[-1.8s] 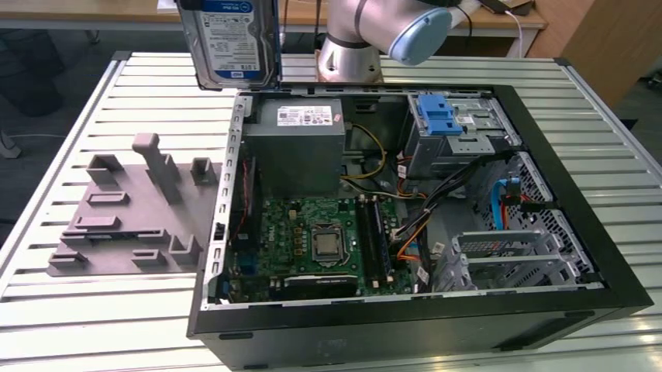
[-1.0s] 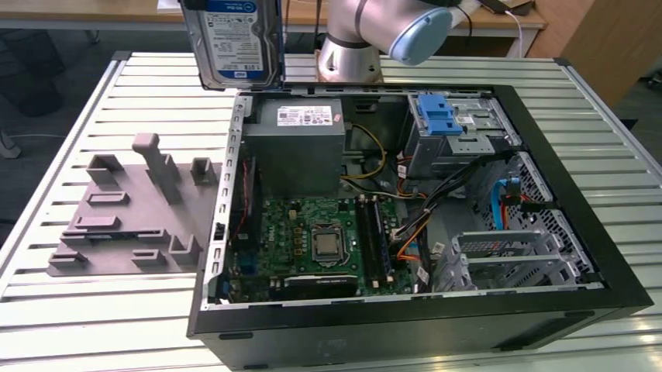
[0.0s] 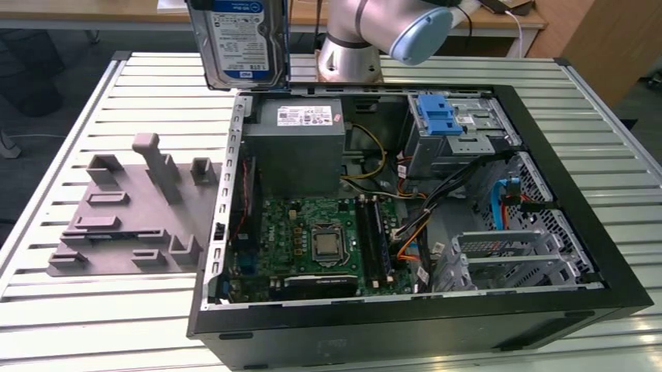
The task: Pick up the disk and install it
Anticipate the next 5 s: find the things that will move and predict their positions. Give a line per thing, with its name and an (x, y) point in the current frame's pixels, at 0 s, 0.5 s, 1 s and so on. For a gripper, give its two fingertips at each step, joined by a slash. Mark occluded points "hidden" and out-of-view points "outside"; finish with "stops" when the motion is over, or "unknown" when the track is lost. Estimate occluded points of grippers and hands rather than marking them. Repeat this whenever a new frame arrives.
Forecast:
hard disk in blue caddy: (239, 30) (242, 30) (244, 30) (247, 30) (250, 30) (252, 30) (255, 30) (258, 30) stops
robot gripper: (202, 9)/(208, 2) (204, 9)/(210, 2) (207, 9)/(213, 2) (210, 9)/(215, 2) (213, 10)/(218, 2) (216, 10)/(221, 2) (219, 10)/(224, 2) (221, 10)/(227, 2) stops

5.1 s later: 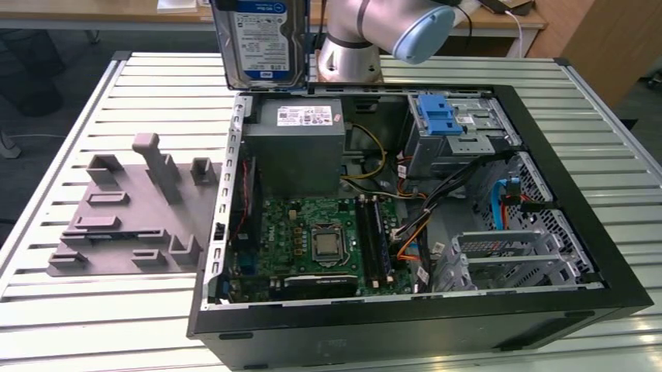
hard disk in blue caddy: (262, 31) (262, 32) (262, 34) (264, 35) (267, 36) (269, 36) (272, 37) (275, 38) (278, 40) (281, 42) (284, 44)
robot gripper: (227, 10)/(232, 3) (227, 13)/(232, 5) (227, 14)/(232, 6) (229, 16)/(234, 7) (231, 16)/(236, 8) (234, 17)/(239, 8) (238, 17)/(242, 9) (241, 19)/(245, 10) (244, 21)/(248, 12) (247, 22)/(251, 13) (249, 24)/(253, 15)

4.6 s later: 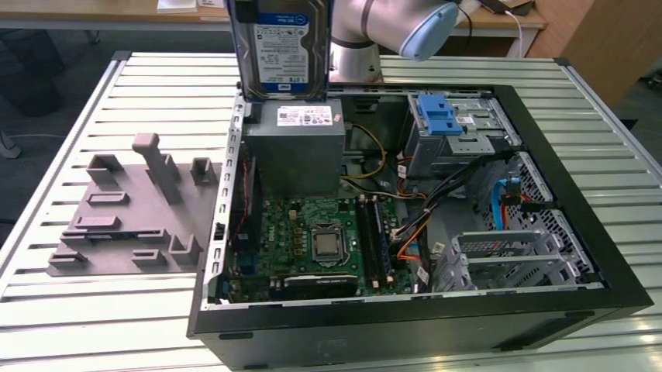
hard disk in blue caddy: (281, 42) (284, 44) (287, 45) (290, 47) (293, 49) (296, 50) (298, 52) (301, 53) (304, 55) (307, 56) (310, 57)
robot gripper: (247, 23)/(251, 13) (250, 25)/(254, 15) (253, 26)/(257, 17) (256, 28)/(259, 19) (259, 30)/(262, 21) (261, 31)/(265, 22) (264, 33)/(267, 23) (267, 34)/(270, 25) (270, 35)/(273, 26) (273, 36)/(276, 27) (276, 38)/(278, 28)

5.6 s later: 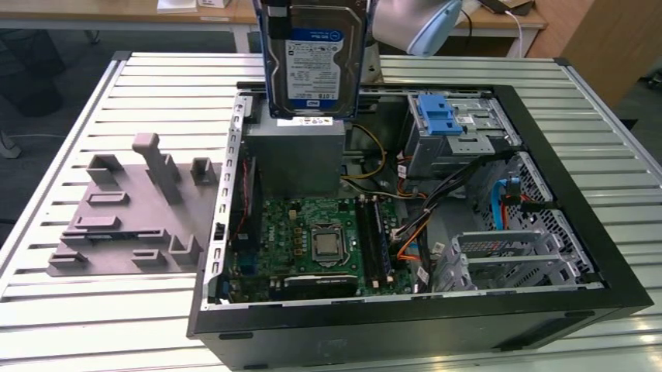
hard disk in blue caddy: (313, 58) (317, 59) (320, 62) (323, 64) (326, 65) (329, 67) (332, 69) (335, 70) (337, 72) (340, 73) (343, 75)
robot gripper: (279, 39)/(281, 30) (283, 41)/(285, 31) (286, 43)/(288, 34) (289, 45)/(291, 36) (292, 47)/(294, 38) (295, 49)/(297, 39) (298, 51)/(299, 41) (300, 53)/(302, 43) (303, 55)/(304, 45) (306, 57)/(307, 47) (309, 59)/(310, 49)

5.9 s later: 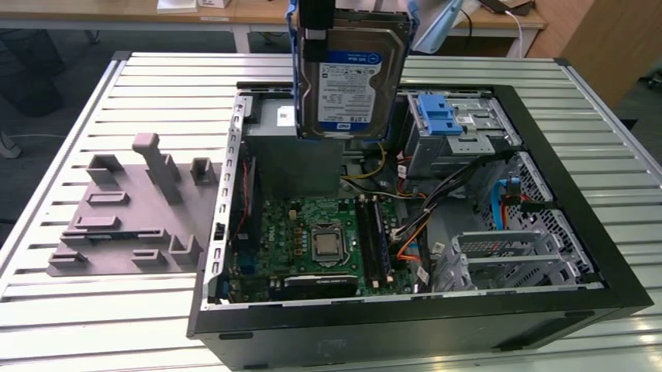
hard disk in blue caddy: (349, 77) (352, 79) (356, 81) (360, 83) (363, 85) (367, 87) (370, 88) (373, 90) (376, 91) stops
robot gripper: (314, 62)/(316, 52) (318, 64)/(319, 54) (322, 66)/(322, 55) (326, 68)/(326, 57) (330, 69)/(330, 59) (334, 71)/(334, 61) (337, 73)/(337, 62) (341, 74)/(340, 64) (344, 76)/(343, 65) stops

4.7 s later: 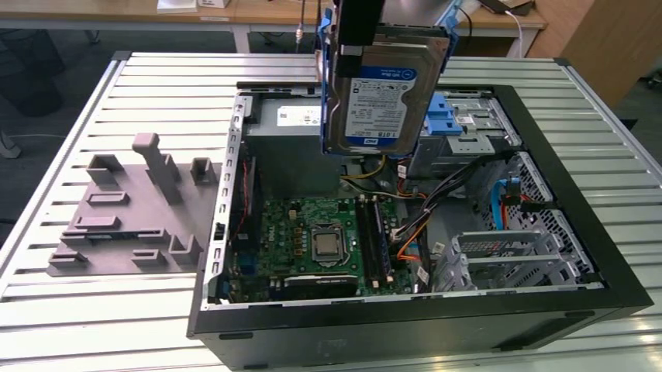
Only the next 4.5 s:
hard disk in blue caddy: (381, 93) (381, 93) (381, 93) (382, 95) (383, 98) (384, 100) (385, 104) (387, 107) stops
robot gripper: (349, 77)/(348, 67) (349, 77)/(348, 67) (349, 77)/(348, 67) (349, 80)/(348, 70) (350, 83)/(349, 72) (350, 87)/(349, 75) (351, 91)/(350, 79) (352, 95)/(351, 84) (355, 97)/(354, 86) (357, 98)/(356, 87)

